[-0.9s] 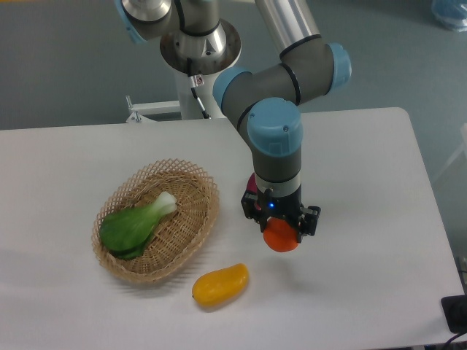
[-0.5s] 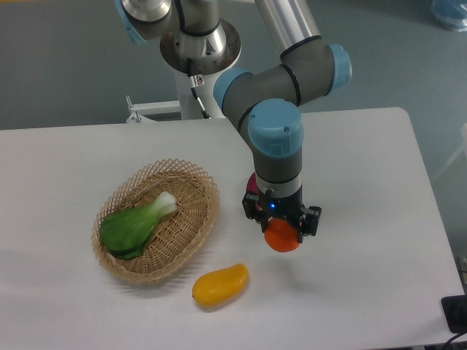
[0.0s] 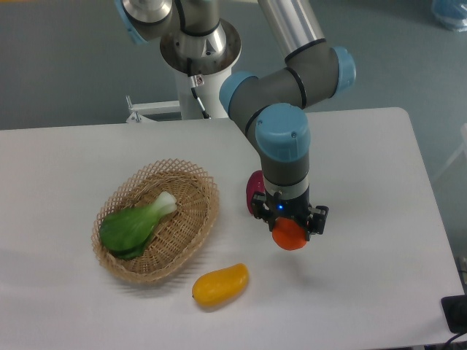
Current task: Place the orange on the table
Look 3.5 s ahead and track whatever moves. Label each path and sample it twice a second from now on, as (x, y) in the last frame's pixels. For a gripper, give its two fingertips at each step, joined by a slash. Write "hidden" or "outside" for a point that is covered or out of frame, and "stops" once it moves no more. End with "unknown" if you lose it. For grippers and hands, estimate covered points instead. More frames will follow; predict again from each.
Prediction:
orange fruit: (290, 233) (294, 241) (302, 247) (317, 261) (307, 280) (303, 288) stops
gripper: (305, 237)/(276, 229) (305, 243)/(277, 236) (321, 250)/(291, 244) (326, 248)/(287, 239) (332, 245)/(290, 238) (357, 240)/(313, 235) (363, 238)/(318, 231) (375, 225)/(334, 204)

